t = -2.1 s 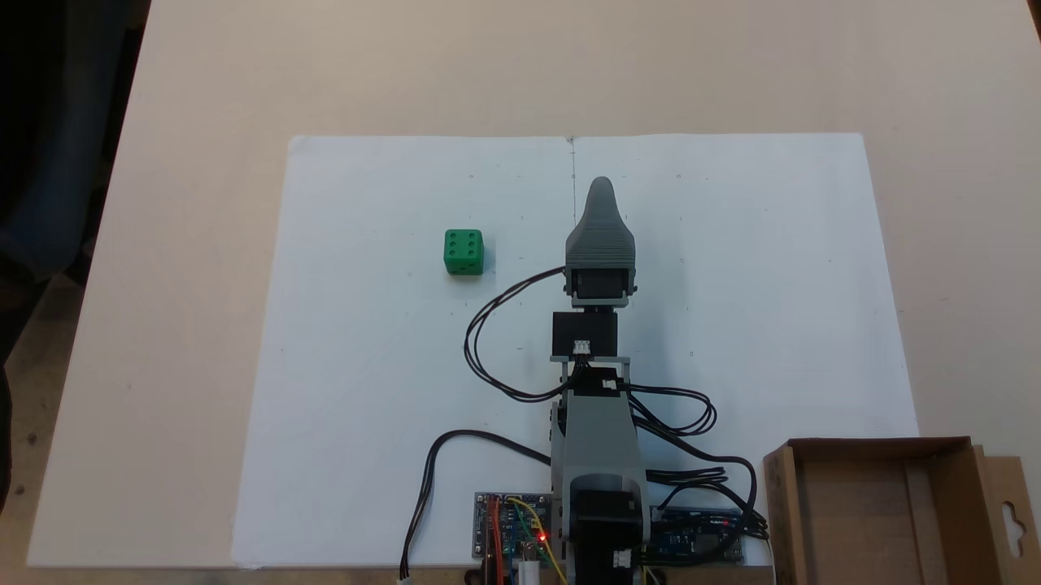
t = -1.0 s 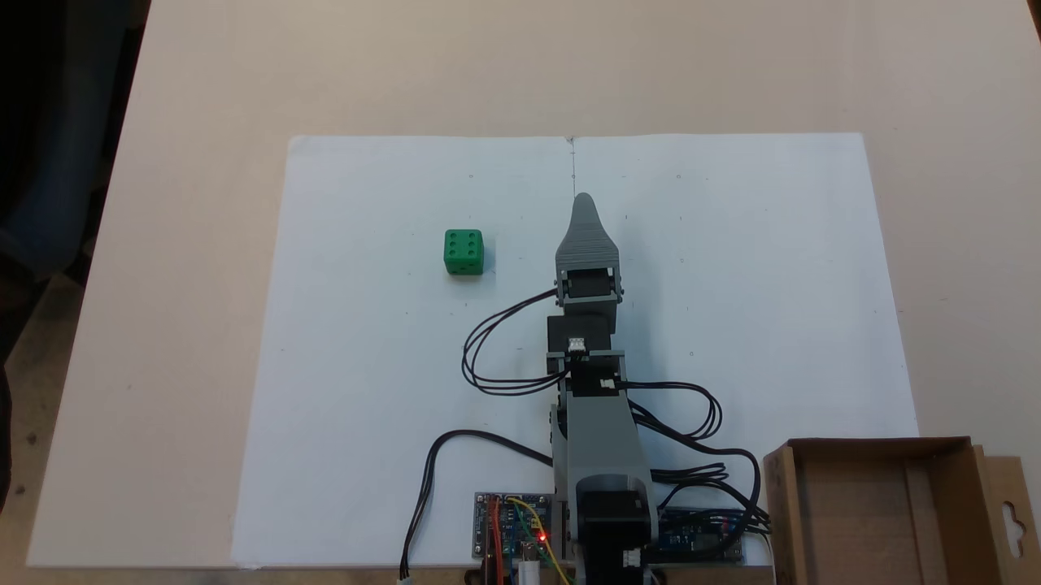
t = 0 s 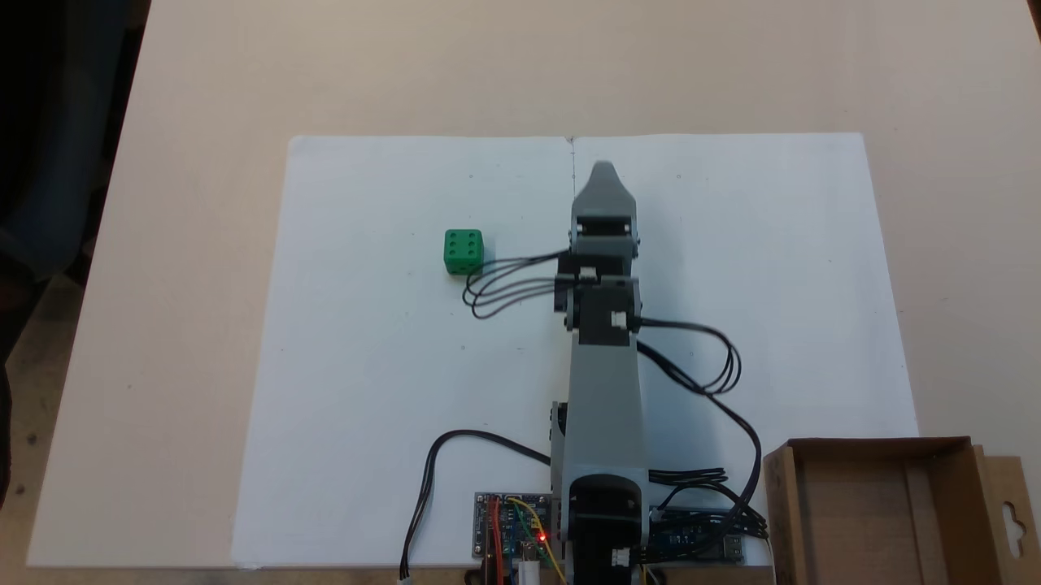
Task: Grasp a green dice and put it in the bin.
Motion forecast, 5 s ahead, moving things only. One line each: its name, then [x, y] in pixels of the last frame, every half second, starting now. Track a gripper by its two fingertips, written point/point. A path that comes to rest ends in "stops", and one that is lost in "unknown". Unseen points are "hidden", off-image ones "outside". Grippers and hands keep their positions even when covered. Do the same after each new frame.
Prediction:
gripper: [607, 111]/[598, 158] [590, 94]/[590, 157] [510, 158]/[538, 212] [468, 159]/[505, 206] [455, 164]/[497, 205] [451, 174]/[493, 211] [428, 180]/[474, 211] [408, 190]/[455, 215] [399, 193]/[447, 218] [389, 198]/[436, 221] [389, 203]/[436, 222]

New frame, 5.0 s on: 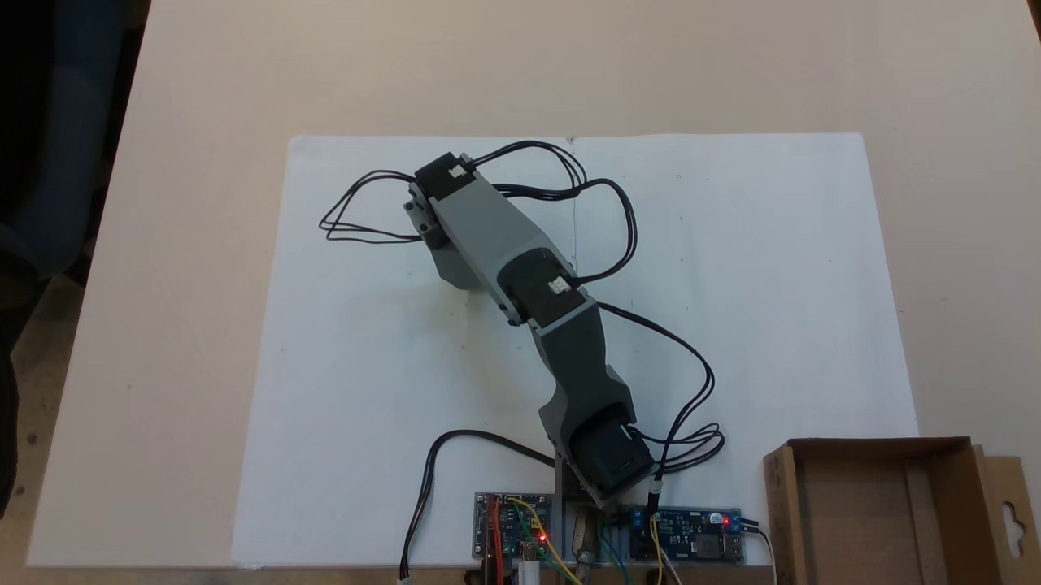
gripper: [389, 204]/[436, 223] [383, 211]/[430, 228] [385, 214]/[427, 229] [404, 216]/[430, 226] [457, 166]/[480, 181] [724, 99]/[724, 131] [972, 267]/[935, 284] outside/[1002, 446] outside/[1014, 523] outside/[1008, 524] outside

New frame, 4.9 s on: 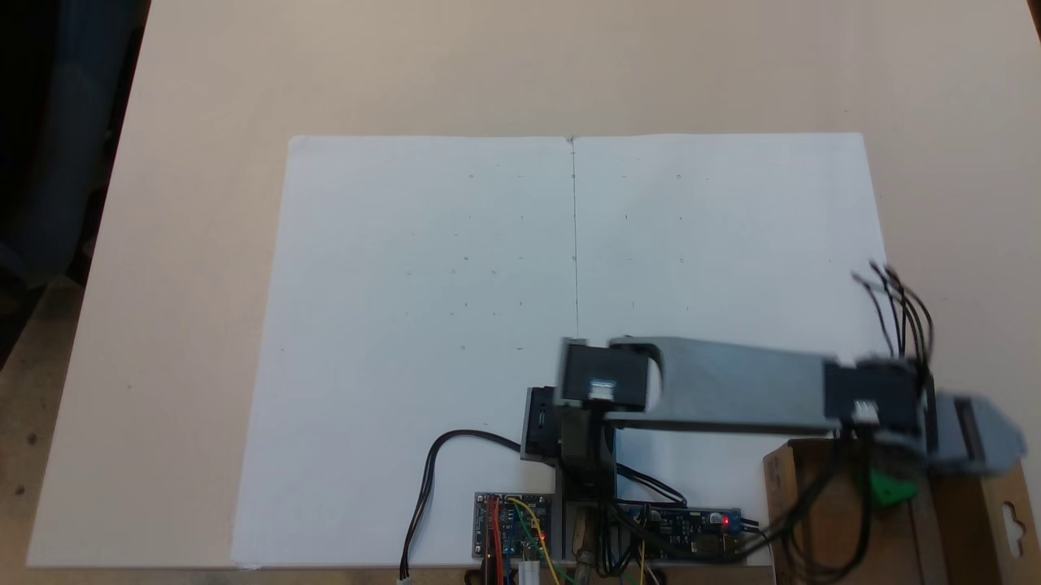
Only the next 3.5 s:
gripper: outside [944, 92]/[898, 147] [661, 20]/[652, 83] [589, 85]/[589, 134] [592, 151]/[587, 188] [593, 188]/[587, 214] [599, 186]/[591, 198] [601, 198]/[593, 194]

